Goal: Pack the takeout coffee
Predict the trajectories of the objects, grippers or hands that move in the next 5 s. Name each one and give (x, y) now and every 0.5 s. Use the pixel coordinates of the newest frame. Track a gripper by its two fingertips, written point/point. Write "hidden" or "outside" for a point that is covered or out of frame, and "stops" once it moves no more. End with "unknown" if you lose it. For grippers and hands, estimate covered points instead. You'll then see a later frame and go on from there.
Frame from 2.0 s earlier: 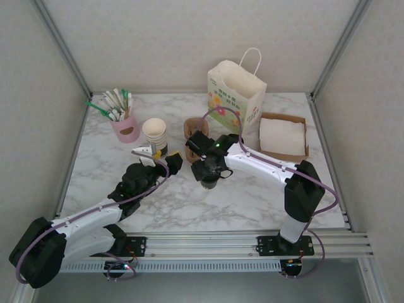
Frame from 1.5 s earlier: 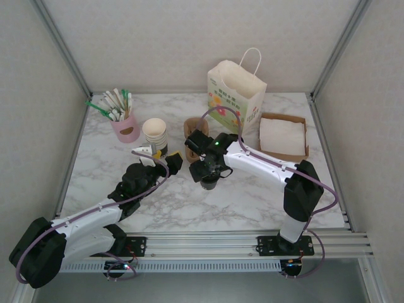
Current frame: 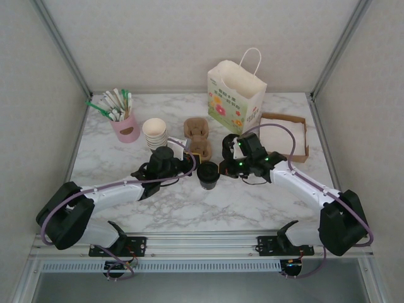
robot's left gripper: (198, 155)/(200, 156) (197, 161)/(199, 161) (196, 162)/(197, 162) (192, 166)/(195, 167) (189, 166)/(194, 167) (193, 164)/(198, 165) (193, 164)/(198, 165) (193, 164)/(198, 165) (193, 164)/(198, 165) (192, 164)/(196, 164) (184, 161)/(192, 161)
robot's right gripper: (219, 171)/(219, 171) (216, 171)/(216, 171) (215, 170)/(215, 170) (212, 165)/(212, 165) (215, 161)/(215, 161) (216, 173)/(216, 173) (215, 172)/(215, 172) (214, 174)/(214, 174) (213, 174)/(213, 174) (211, 176)/(211, 176) (214, 167)/(218, 168)

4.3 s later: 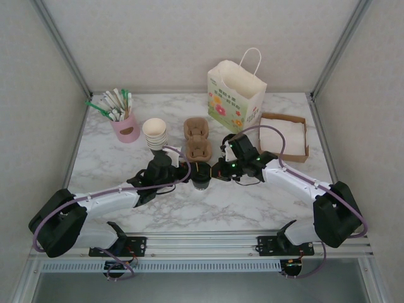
robot's left gripper: (192, 164)/(197, 164) (189, 164)/(194, 165) (174, 150)/(190, 152) (156, 148)/(173, 149) (166, 156)/(185, 155) (172, 153)/(190, 152) (173, 150)/(192, 149) (170, 146)/(190, 145) (165, 143)/(184, 141) stops
robot's right gripper: (211, 176)/(211, 176) (213, 172)/(215, 172) (218, 162)/(230, 162) (229, 168)/(249, 167) (221, 171)/(240, 171) (225, 169)/(243, 170) (239, 145)/(257, 148) (234, 99)/(248, 97) (233, 95)/(245, 92) (235, 98)/(240, 96) (240, 95)/(240, 95)

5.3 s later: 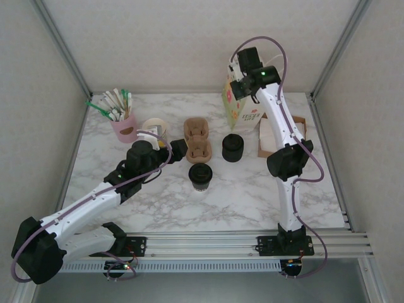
floral paper bag: (246, 97) (256, 69) (263, 104) (279, 134) (276, 161) (268, 166) (260, 161) (254, 153) (252, 148) (253, 146) (253, 145)
stack of black lids: (232, 148) (232, 148) (232, 148) (232, 148) (232, 148) (232, 148) (231, 145) (229, 139) (227, 134) stops
robot's left gripper: (163, 141)/(183, 139) (163, 140)/(182, 139) (163, 140)/(182, 138) (163, 140)/(182, 138) (163, 140)/(182, 138) (163, 141)/(182, 139) (163, 141)/(182, 139) (163, 140)/(182, 138) (164, 141)/(183, 139) (165, 142)/(184, 140) (161, 131)/(178, 131)
robot's right gripper: (242, 89)/(242, 89) (252, 74)/(252, 74) (261, 106)/(262, 106) (281, 136)/(281, 136) (276, 156)/(277, 156) (262, 166)/(262, 166) (252, 160)/(252, 160) (247, 156)/(247, 156) (240, 149)/(240, 149) (237, 152)/(246, 147) (236, 152)/(261, 142)

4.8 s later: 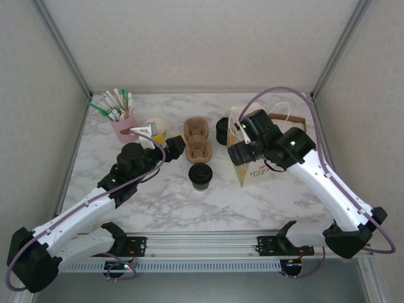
robot's left gripper: (163, 135)/(181, 135) (161, 130)/(177, 131) (162, 147)/(180, 148) (150, 154)/(169, 154) (154, 157)/(171, 154) stops
robot's right gripper: (236, 152)/(257, 143) (238, 144)/(264, 138) (204, 142)/(228, 135) (175, 134)/(200, 126) (183, 132)/(199, 128) (192, 136)/(203, 134) (192, 138)/(202, 137) (196, 136)/(205, 135) (194, 138)/(204, 137) stops

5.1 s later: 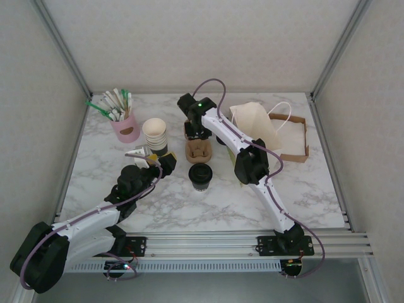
robot's left gripper: (156, 155)/(172, 152) (156, 154)/(172, 152) (156, 154)/(172, 152) (164, 153)/(174, 150) (175, 160)/(181, 156) (179, 161)/(182, 156) (182, 163)/(185, 158) stops

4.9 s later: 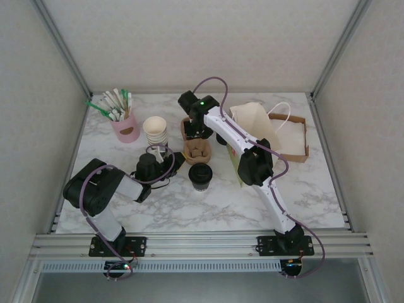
brown pulp cup carrier: (196, 140) (196, 140) (196, 136) (190, 126) (186, 119) (188, 112) (211, 105) (243, 113) (259, 121) (258, 125) (257, 129)
robot's left gripper: (183, 161)/(186, 156) (183, 161)/(186, 157) (183, 162)/(186, 158) (183, 158)/(186, 154) (174, 151)/(181, 146) (164, 151)/(174, 146) (163, 140)/(175, 136) (179, 128)/(193, 127) (193, 126)/(207, 127) stops
robot's right gripper: (192, 138)/(199, 137) (193, 139)/(199, 138) (193, 133)/(199, 133) (189, 124)/(196, 124) (180, 122)/(187, 121) (183, 113)/(191, 112) (203, 107)/(212, 106) (251, 110)/(260, 110) (251, 119)/(260, 119) (251, 121)/(260, 120) (252, 124)/(260, 123)

